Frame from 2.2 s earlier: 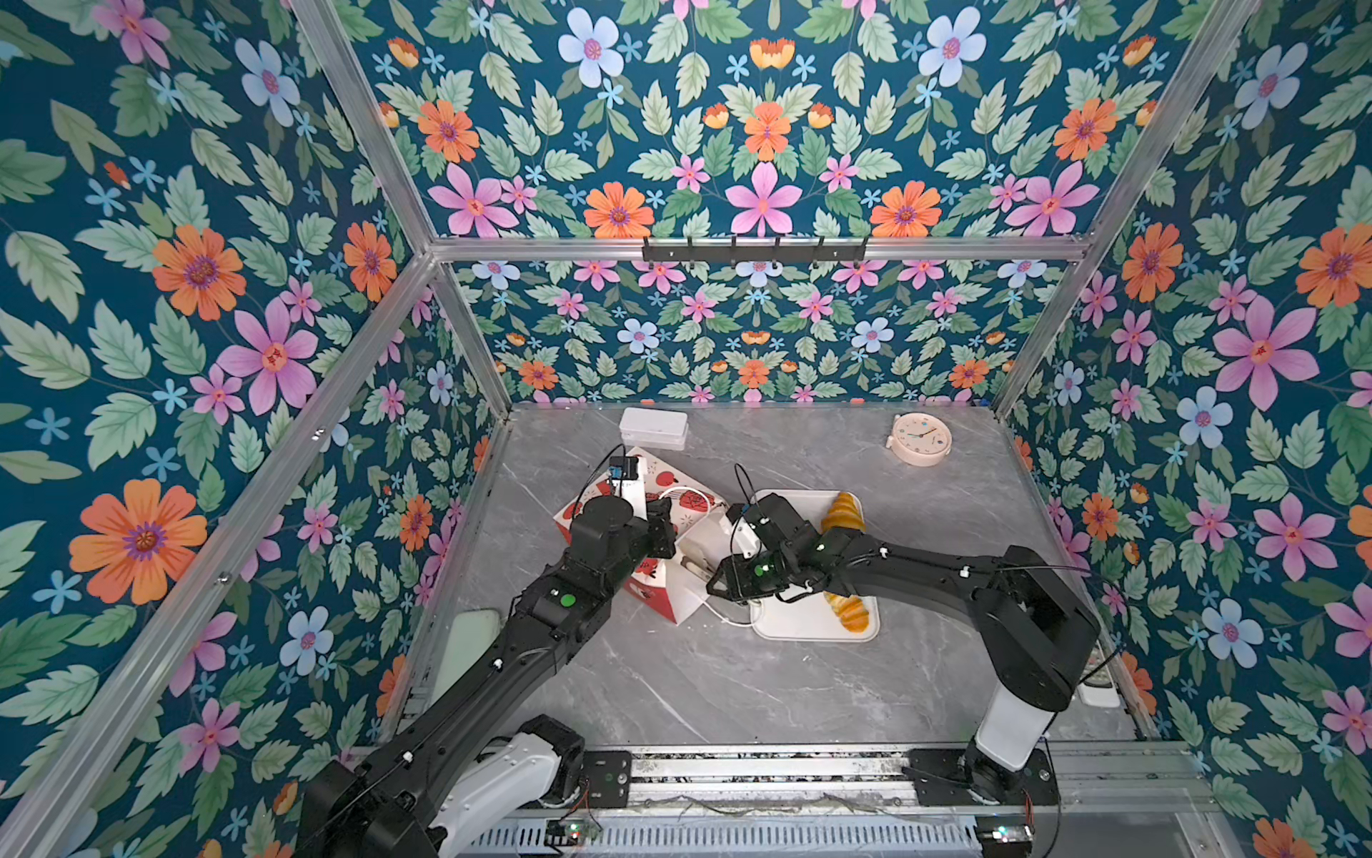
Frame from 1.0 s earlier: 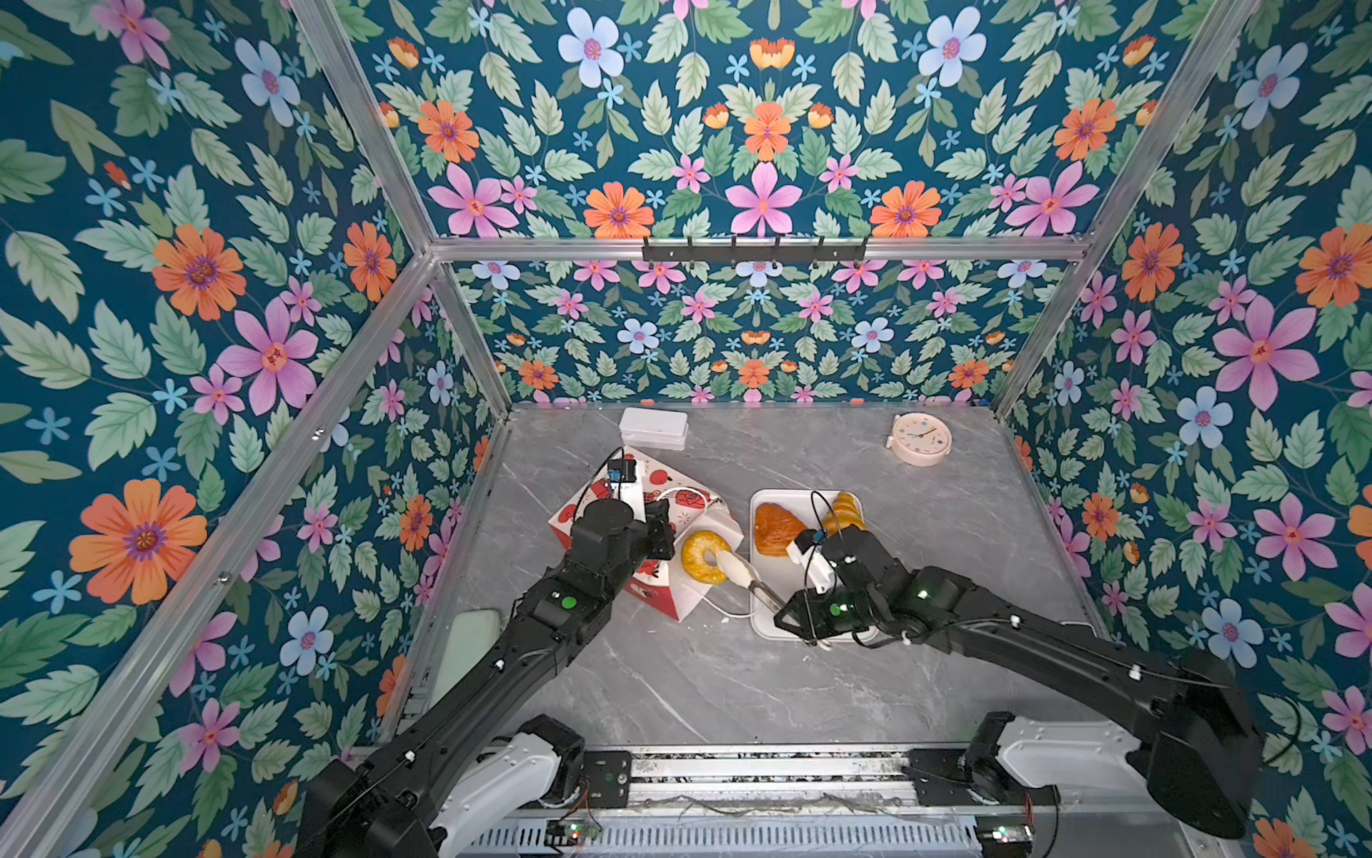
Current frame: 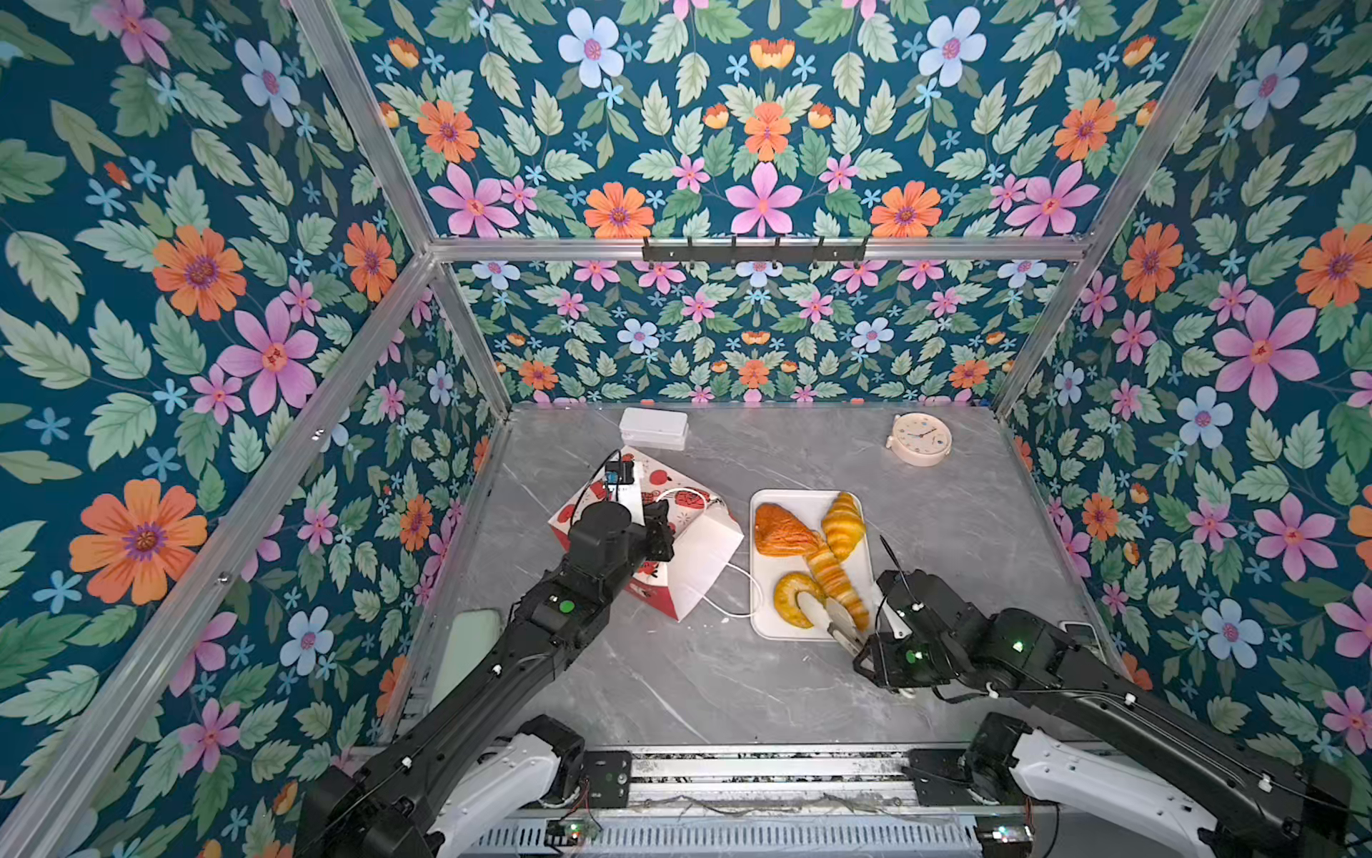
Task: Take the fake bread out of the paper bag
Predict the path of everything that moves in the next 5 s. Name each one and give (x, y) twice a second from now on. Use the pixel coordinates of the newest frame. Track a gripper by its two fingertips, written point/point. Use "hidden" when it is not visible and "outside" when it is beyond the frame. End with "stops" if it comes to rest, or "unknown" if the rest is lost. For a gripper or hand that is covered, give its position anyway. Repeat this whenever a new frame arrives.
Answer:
pale yellow oblong bread: hidden hidden hidden hidden hidden hidden (680, 549) (722, 556) (808, 566) (874, 570) (857, 563)
robot's right gripper: (854, 667)/(874, 666) (851, 637)/(871, 635) (745, 621)/(764, 616) (716, 583)/(734, 581) (703, 578)/(719, 578) (696, 571)/(709, 571) (721, 581)/(731, 581) (785, 607)/(795, 606) (868, 623)/(883, 620) (925, 614)/(943, 608) (906, 601)/(922, 593)

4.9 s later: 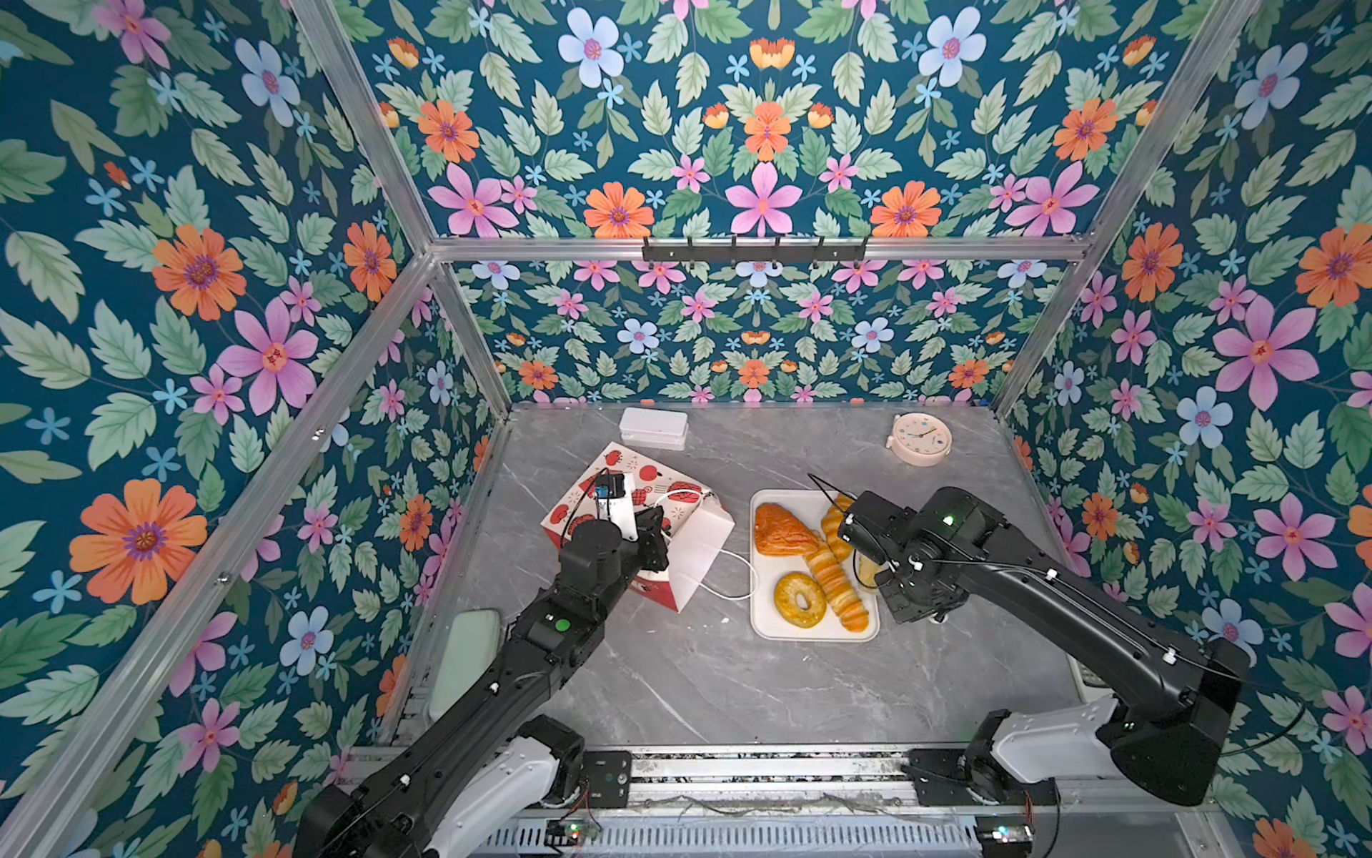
robot's right gripper: (912, 603)/(928, 596) (887, 596)/(901, 586) (866, 596)/(881, 583) (851, 609)/(869, 594) (845, 601)/(863, 591) (812, 610)/(829, 601) (708, 614)/(722, 606) (696, 580)/(712, 575) (678, 570)/(696, 565) (667, 573)/(686, 570) (652, 567)/(670, 565)

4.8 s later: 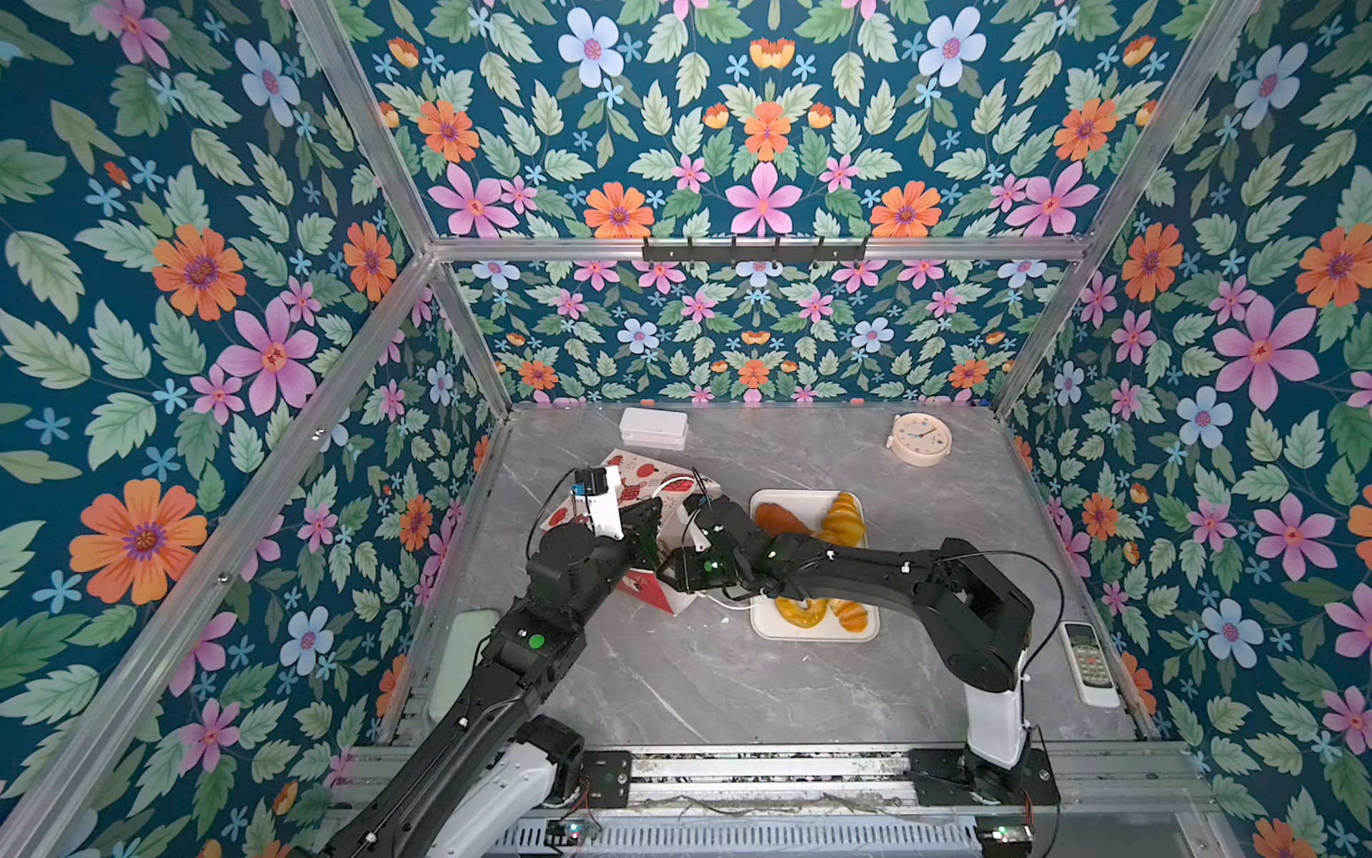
robot's left gripper: (658, 499)/(660, 499) (658, 501)/(661, 501) (655, 500)/(658, 500) (663, 508)/(669, 509) (668, 547)/(679, 549) (677, 531)/(688, 534) (681, 525)/(694, 528) (684, 523)/(687, 523) (688, 517)/(688, 517) (680, 525)/(680, 525) (681, 537)/(681, 537)
robot's right gripper: (659, 572)/(678, 569) (646, 559)/(661, 559) (686, 574)/(700, 573) (691, 573)/(704, 572) (683, 567)/(697, 567) (683, 568)/(697, 568) (681, 570)/(695, 569) (681, 569)/(695, 569) (684, 572)/(698, 572) (710, 586)/(725, 585) (697, 585)/(712, 584)

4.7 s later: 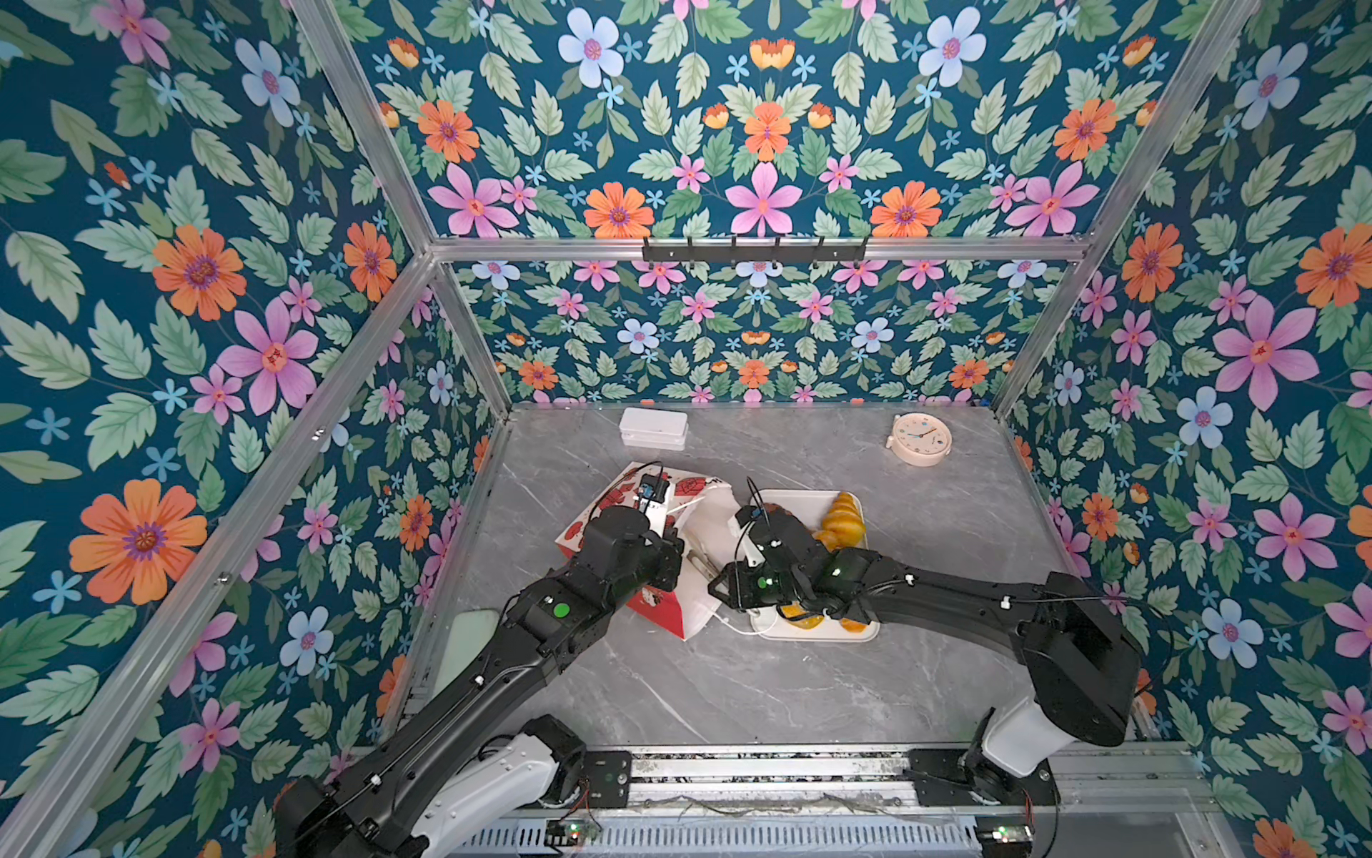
robot's right gripper: (710, 587)/(724, 586) (684, 585)/(699, 583) (677, 587)/(693, 585) (664, 582)/(679, 581) (666, 577)/(671, 577) (694, 580)/(702, 579) (679, 576)/(689, 576) (683, 578)/(698, 577) (695, 584)/(712, 582) (692, 574)/(709, 572) (683, 576)/(700, 575)

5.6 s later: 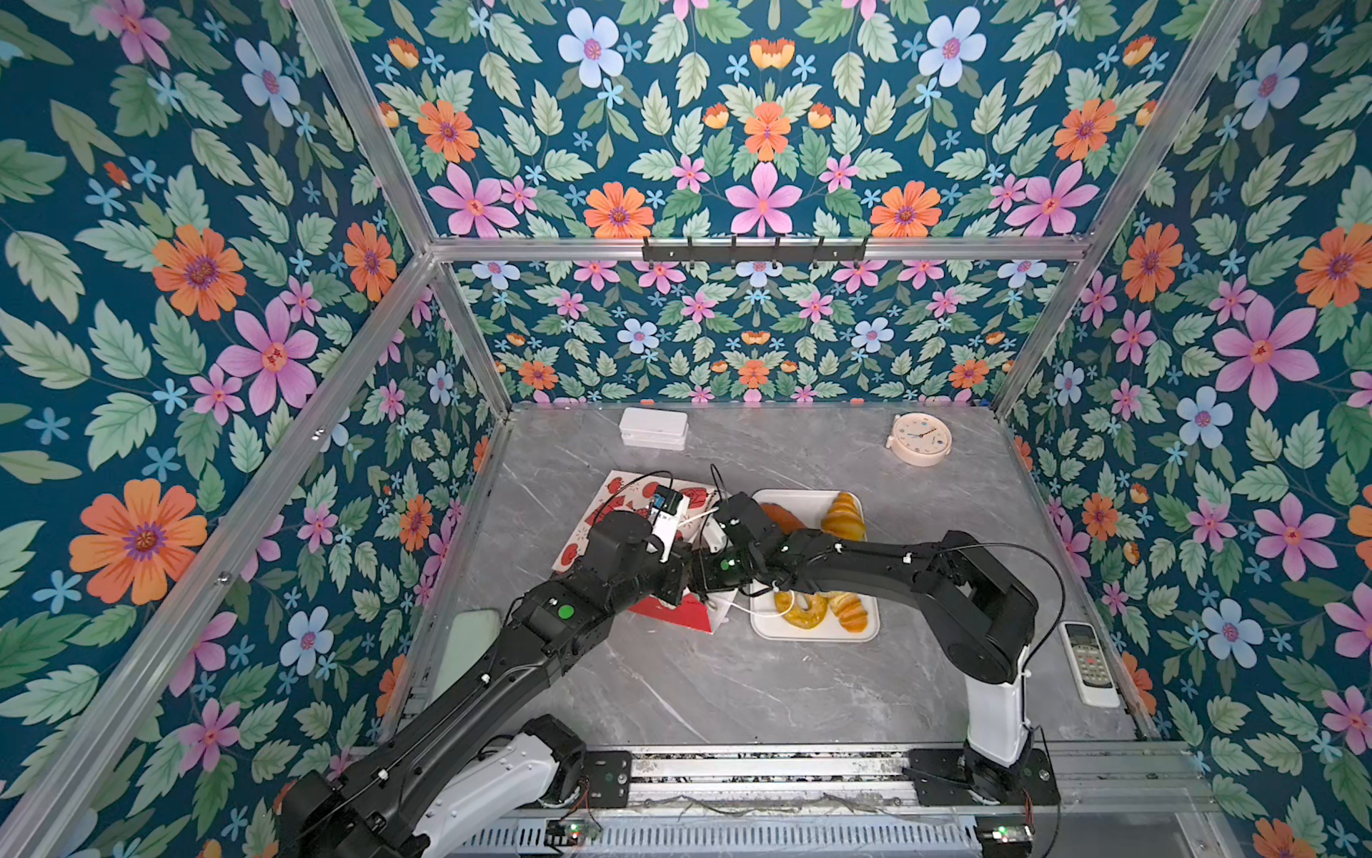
red and white paper bag: (643, 547) (645, 545) (648, 542) (649, 538) (644, 528) (639, 517) (630, 505) (639, 523) (649, 530) (655, 525) (654, 538)
robot's left gripper: (694, 548)/(694, 548) (693, 547)/(693, 547) (693, 548)/(693, 548) (690, 530)/(690, 530) (690, 514)/(690, 514) (694, 505)/(694, 505) (699, 497)/(699, 497) (701, 518)/(701, 518) (699, 535)/(699, 535) (690, 555)/(690, 555) (693, 554)/(693, 554)
robot's right gripper: (673, 578)/(688, 577) (693, 585)/(699, 584) (714, 596)/(721, 595) (696, 588)/(702, 588) (656, 572)/(662, 573) (630, 554)/(636, 554) (617, 540)/(620, 541) (636, 562)/(640, 563) (662, 579)/(667, 580) (694, 608)/(700, 609) (721, 616)/(728, 617)

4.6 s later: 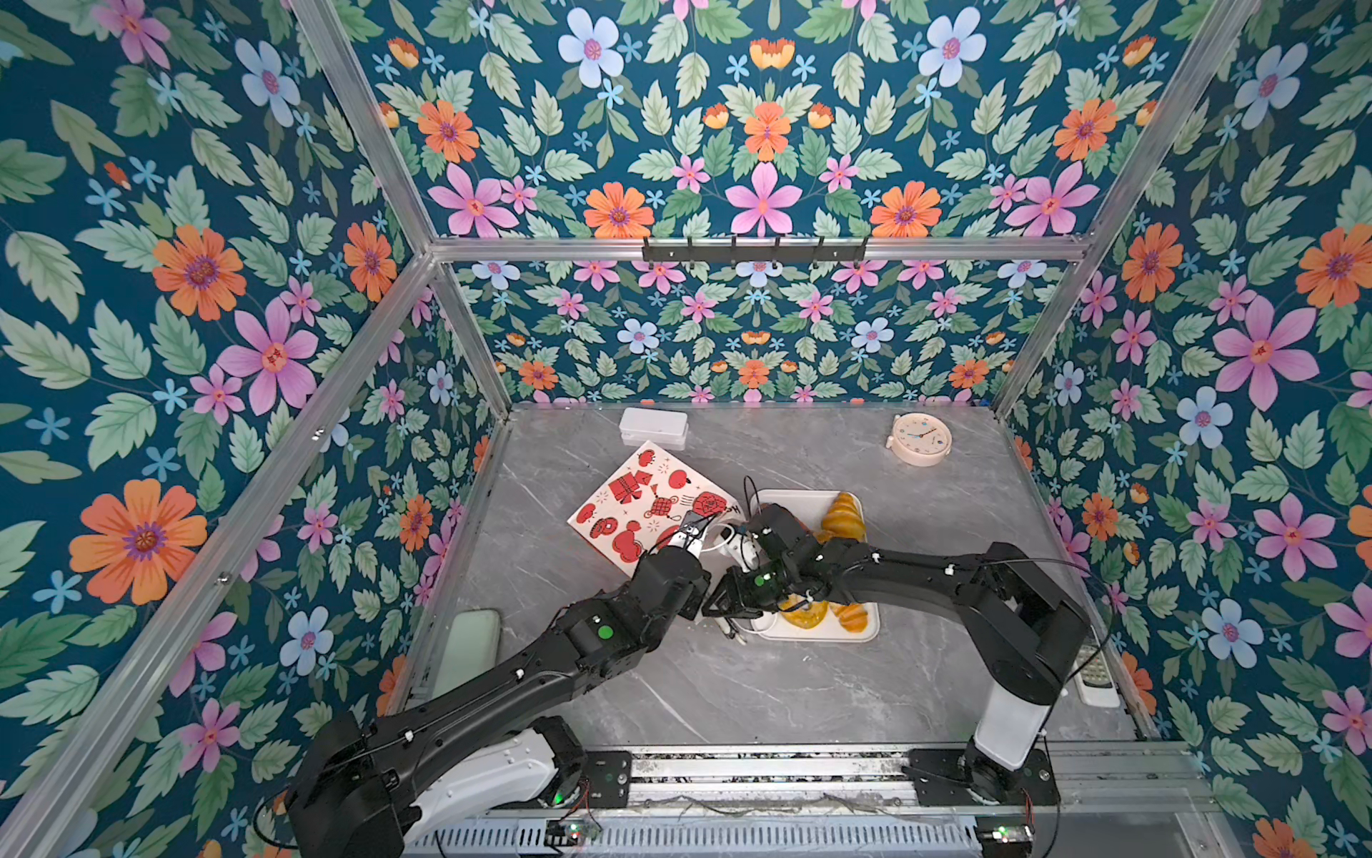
red and white paper bag: (656, 523) (654, 539) (656, 541) (656, 540) (652, 538) (655, 538) (642, 538) (633, 538) stops
robot's right gripper: (705, 610)/(711, 611) (723, 618)/(733, 619) (724, 598)/(739, 599) (729, 578)/(746, 578) (726, 581)/(742, 579) (742, 583)/(752, 582) (785, 611)/(796, 609) (829, 628)/(841, 627) (845, 639)/(857, 638) (841, 636)/(856, 636) (836, 629)/(856, 628)

